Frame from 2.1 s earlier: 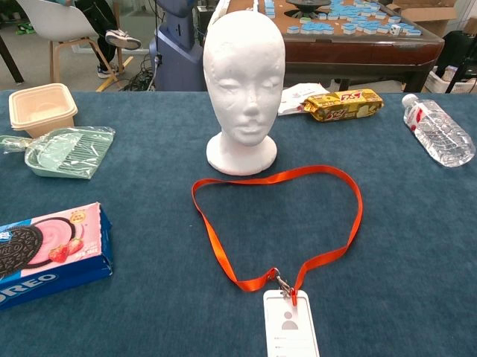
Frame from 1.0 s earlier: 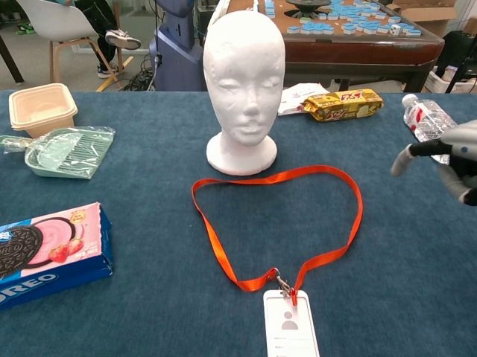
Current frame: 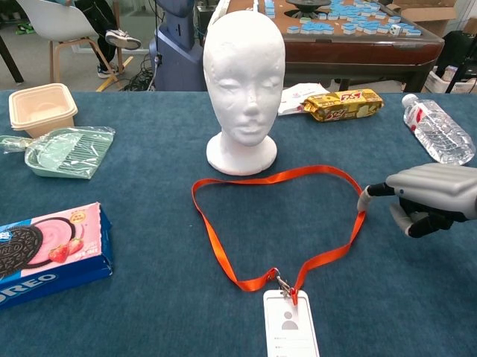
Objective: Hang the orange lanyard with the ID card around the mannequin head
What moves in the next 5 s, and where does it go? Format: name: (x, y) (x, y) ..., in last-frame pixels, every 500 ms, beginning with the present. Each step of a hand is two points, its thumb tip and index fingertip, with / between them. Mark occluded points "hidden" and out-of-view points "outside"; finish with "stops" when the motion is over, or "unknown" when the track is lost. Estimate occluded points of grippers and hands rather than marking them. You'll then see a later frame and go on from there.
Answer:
orange lanyard with ID card: (284, 262) (292, 264) (297, 265) (297, 265) (297, 265) (297, 265) (297, 265) (297, 265) (288, 267) (276, 268) (268, 268)
left robot hand: outside outside outside (75, 165)/(134, 132) (117, 177)/(174, 152) (158, 193)/(209, 180) (164, 202)/(210, 194) (165, 210)/(209, 203) (135, 213)/(179, 209) (104, 217)/(150, 210) (105, 211)/(144, 202)
right robot hand: (392, 205)/(361, 210) (431, 215)/(389, 213) (460, 174)/(403, 149) outside outside outside outside outside outside outside outside

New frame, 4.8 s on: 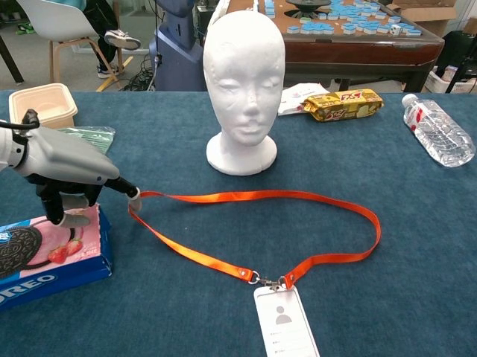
left robot hand: (89, 221)/(136, 210) (136, 192)/(160, 184) (159, 199)/(171, 188) (166, 202)/(173, 193) (170, 204)/(173, 196) (168, 202)/(167, 196) (166, 201)/(163, 196) (167, 202)/(162, 197) (165, 202)/(161, 197) (165, 202)/(161, 197) (160, 198)/(155, 193)
right robot hand: outside outside outside outside outside outside (476, 175)/(459, 133) (426, 185)/(417, 152) (358, 193)/(359, 170) (314, 200)/(320, 184) (296, 200)/(303, 189)

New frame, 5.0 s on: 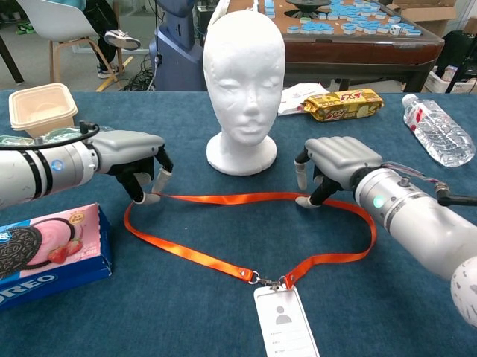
orange lanyard with ID card: (265, 269) (264, 270) (264, 270) (264, 268) (255, 218) (245, 159) (243, 123) (244, 112) (242, 112) (235, 121) (222, 152)
left robot hand: (160, 198)/(155, 193) (157, 202)/(152, 197) (154, 203)/(150, 198) (155, 198)/(151, 193) (174, 91)/(168, 84) (181, 27)/(174, 20) (174, 10)/(168, 3) (172, 11)/(167, 4) (177, 18)/(171, 12) (175, 22)/(163, 14) (172, 36)/(136, 20)
right robot hand: (296, 200)/(303, 189) (294, 204)/(300, 194) (296, 201)/(303, 197) (294, 193)/(300, 188) (303, 78)/(311, 74) (313, 13)/(321, 11) (327, 0)/(334, 0) (332, 0)/(339, 0) (318, 3)/(324, 0) (307, 11)/(311, 2) (299, 26)/(294, 0)

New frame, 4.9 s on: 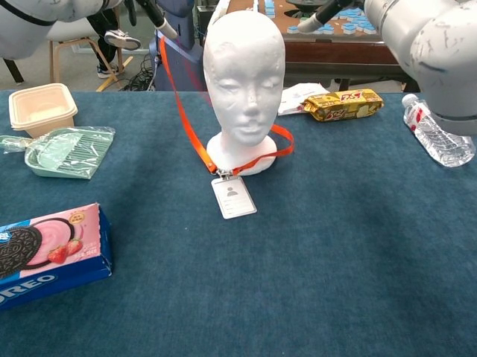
orange lanyard with ID card: (224, 149) (211, 164) (212, 163) (212, 163) (212, 163) (212, 163) (212, 163) (212, 163) (213, 164) (221, 169) (223, 170)
left robot hand: (176, 37)/(134, 25) (156, 29)/(145, 0) (83, 64)/(69, 9) (16, 105)/(29, 27) (40, 135)/(72, 89) (100, 158)/(136, 138) (151, 174)/(186, 166) (170, 181)/(200, 173) (183, 189)/(209, 180) (192, 208)/(221, 200) (200, 202)/(232, 194)
right robot hand: (299, 28)/(292, 0) (301, 16)/(302, 0) (382, 55)/(398, 0) (447, 97)/(428, 23) (464, 124)/(434, 47) (472, 134)/(456, 59) (476, 138)/(471, 65) outside outside outside outside

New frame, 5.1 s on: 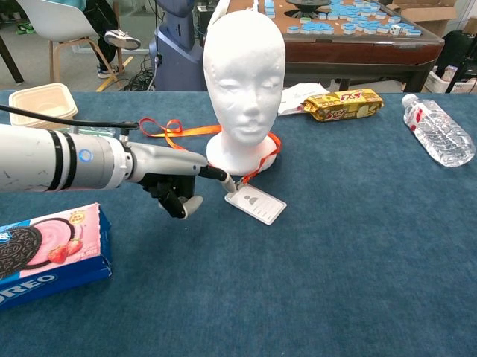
orange lanyard with ID card: (223, 170) (223, 170) (223, 170) (231, 179) (242, 190) (244, 193) (245, 193) (243, 200) (241, 205) stops
left robot hand: (201, 199)/(234, 191) (225, 186)/(254, 174) (221, 185)/(246, 173) (227, 205)/(257, 191) (232, 213)/(266, 200) (248, 219)/(282, 206) (256, 230)/(289, 217) (253, 247)/(289, 235) (244, 257)/(285, 245) (250, 254)/(291, 242) (253, 263)/(292, 251)

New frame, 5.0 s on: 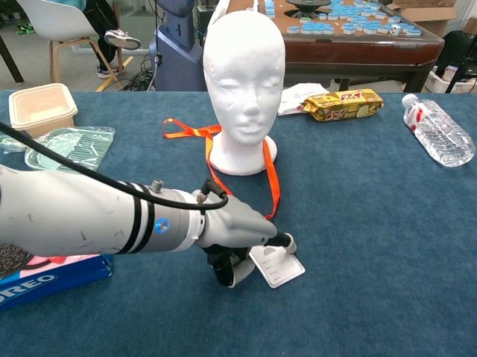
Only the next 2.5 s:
left robot hand: (253, 263)/(292, 251) (244, 273)/(287, 262) (210, 252)/(258, 238) (138, 203)/(189, 185) (21, 139)/(69, 114) outside

